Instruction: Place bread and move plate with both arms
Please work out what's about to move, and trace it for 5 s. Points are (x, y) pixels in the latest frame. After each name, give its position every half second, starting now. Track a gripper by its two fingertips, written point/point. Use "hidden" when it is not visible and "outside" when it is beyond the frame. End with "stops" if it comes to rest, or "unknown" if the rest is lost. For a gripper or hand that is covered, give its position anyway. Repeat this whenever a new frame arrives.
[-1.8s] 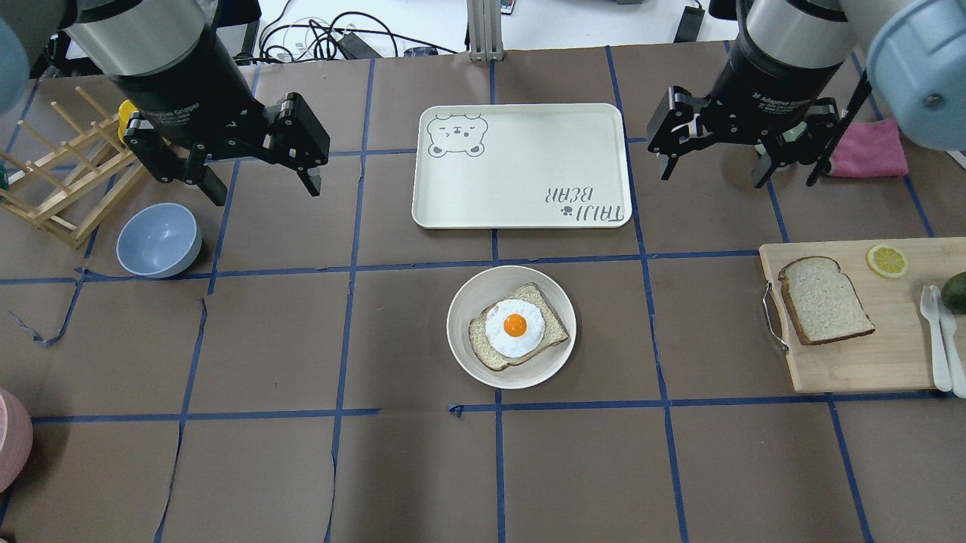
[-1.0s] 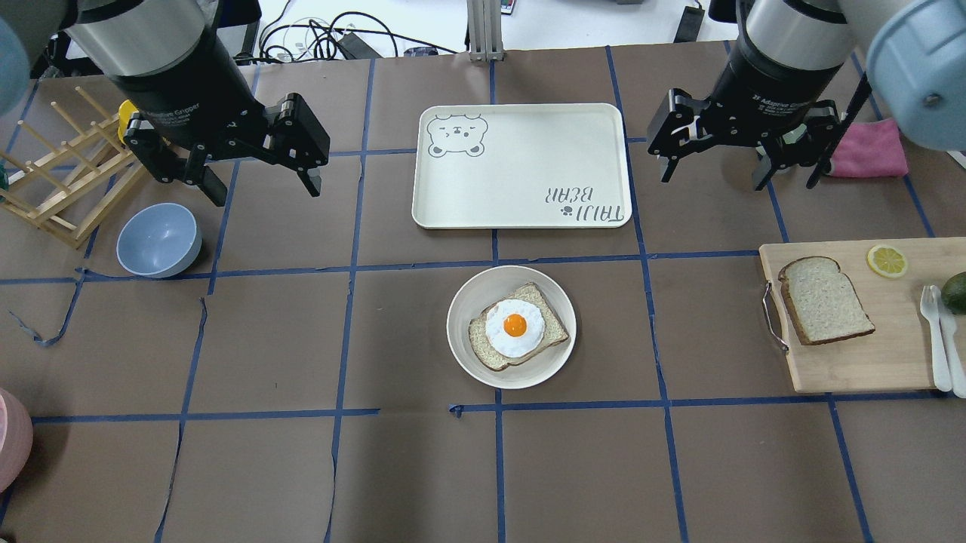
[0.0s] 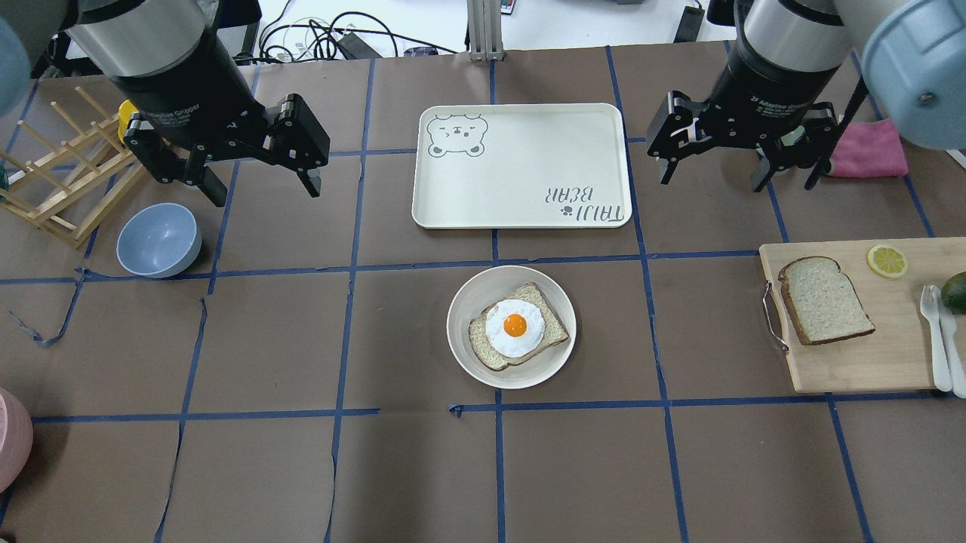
robot's right gripper: (666, 177)/(750, 185) (665, 175)/(749, 183) (665, 175)/(748, 182) (666, 177)/(750, 184) (666, 184)/(748, 191) (670, 191)/(750, 194) (720, 191)/(798, 192) (757, 204)/(815, 208) (763, 231)/(813, 232) (777, 247)/(818, 247) (777, 257)/(816, 258)

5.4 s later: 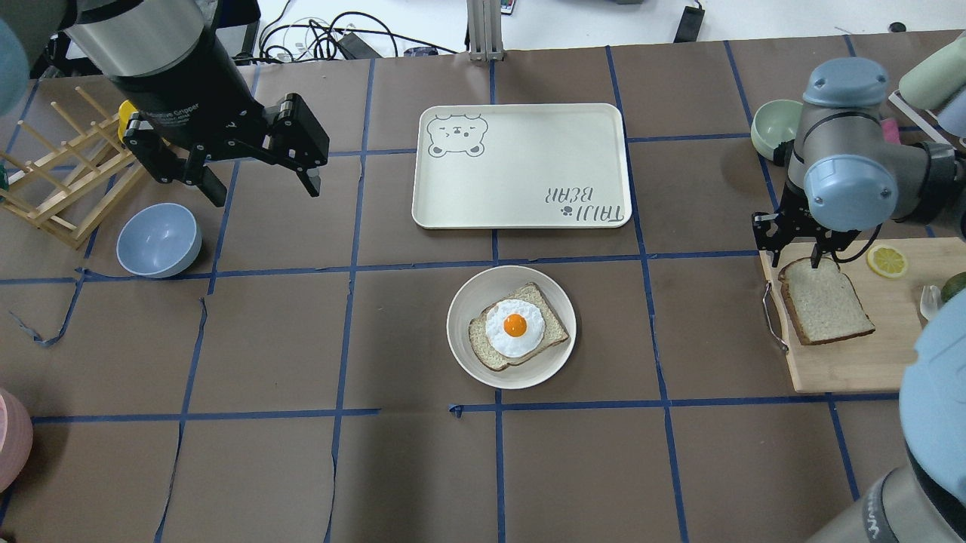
plain bread slice: (826, 300) (827, 301) (830, 303) (836, 305) (842, 308) (845, 309) (838, 297) (825, 279) (756, 273) (637, 280) (524, 313)
robot's right gripper: (778, 262)/(815, 263) (782, 270)/(817, 271) (781, 275)/(815, 276) (792, 282)/(805, 282) (799, 281)/(812, 282) (814, 279)/(823, 279) (824, 259)/(833, 259) (816, 234)/(826, 234) (721, 226)/(730, 226) (591, 253)/(599, 255) (522, 276)/(529, 279)

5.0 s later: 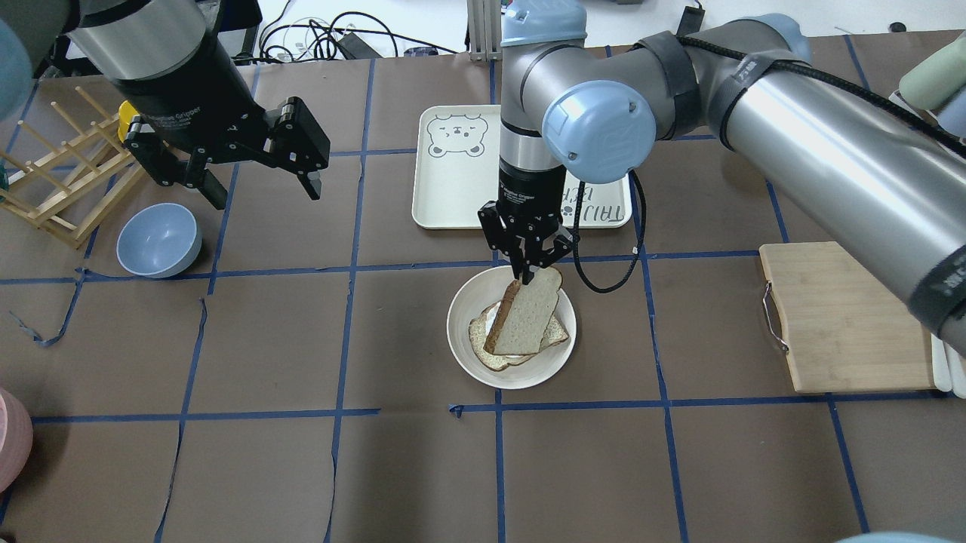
robot's left gripper: (228, 203)/(314, 193) (228, 203)/(314, 193) (228, 203)/(314, 193) (229, 201)/(315, 191) (232, 201)/(317, 191) (232, 202)/(317, 192) (233, 202)/(318, 192) (263, 215)/(340, 206) (312, 268)/(379, 260) (355, 310)/(416, 304) (378, 318)/(435, 313)
robot's right gripper: (523, 275)/(530, 278) (517, 288)/(524, 291) (514, 284)/(521, 287) (504, 277)/(510, 280) (494, 281)/(505, 287) (489, 265)/(514, 278) (508, 214)/(567, 227) (578, 205)/(645, 201) (606, 201)/(674, 189) (644, 181)/(714, 166) (661, 187)/(737, 171)

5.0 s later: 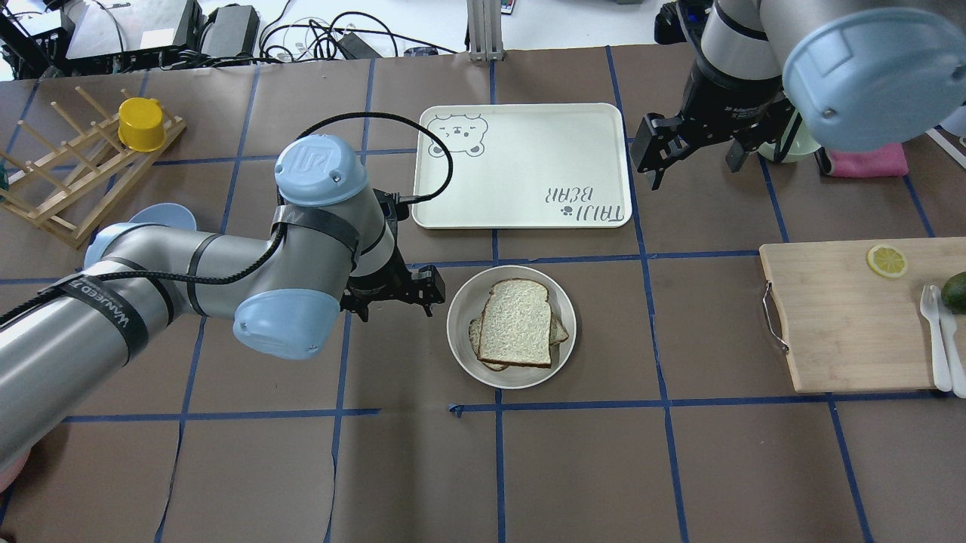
plain bread slice: (515, 323) (515, 323) (515, 323) (513, 322) (508, 321) (513, 318) (524, 300) (531, 264) (530, 198) (534, 161) (533, 160)
round white plate: (512, 327) (512, 327) (512, 327) (510, 327) (503, 325) (509, 321) (516, 304) (521, 269) (521, 202) (523, 163) (524, 162)
bread slice with fried egg: (518, 327) (518, 327) (518, 327) (516, 327) (509, 325) (513, 322) (522, 306) (527, 272) (527, 207) (529, 168) (529, 166)
robot's left gripper: (378, 318)/(434, 313) (401, 322)/(454, 316) (416, 327)/(463, 322) (435, 327)/(449, 325) (441, 325)/(445, 324) (453, 321)/(455, 320) (462, 311)/(464, 311) (455, 278)/(457, 278) (460, 209)/(462, 208) (468, 167)/(470, 167) (469, 165)/(471, 165)
robot's right gripper: (661, 187)/(736, 171) (668, 181)/(747, 165) (669, 178)/(750, 165) (671, 178)/(755, 170) (674, 179)/(758, 171) (674, 182)/(758, 175) (680, 179)/(765, 171) stops

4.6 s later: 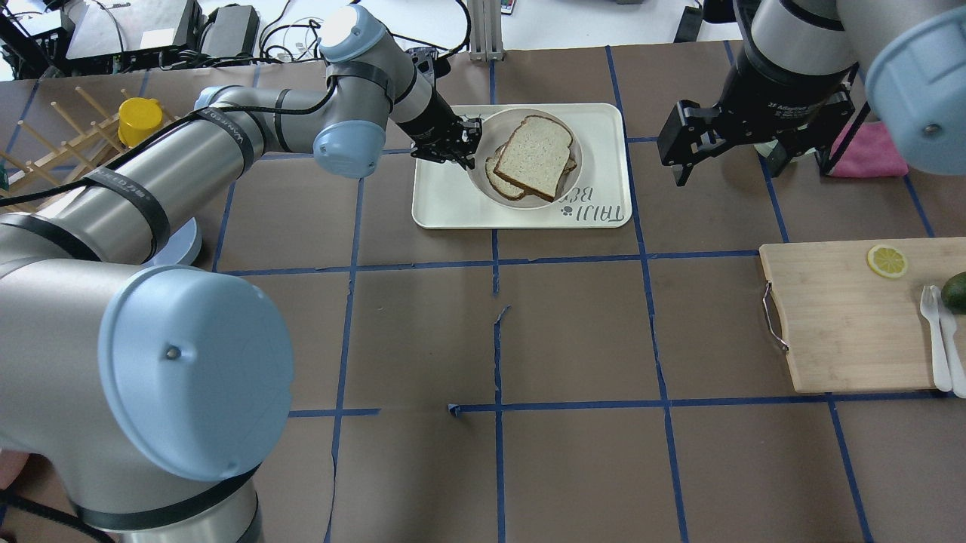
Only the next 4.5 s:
robot's left gripper: (469, 164)/(470, 163) (469, 167)/(471, 166) (459, 171)/(477, 165) (431, 178)/(478, 164) (408, 203)/(461, 190) (375, 245)/(438, 234) (344, 285)/(414, 276) (294, 260)/(374, 254) (284, 214)/(364, 209) (282, 207)/(361, 203)

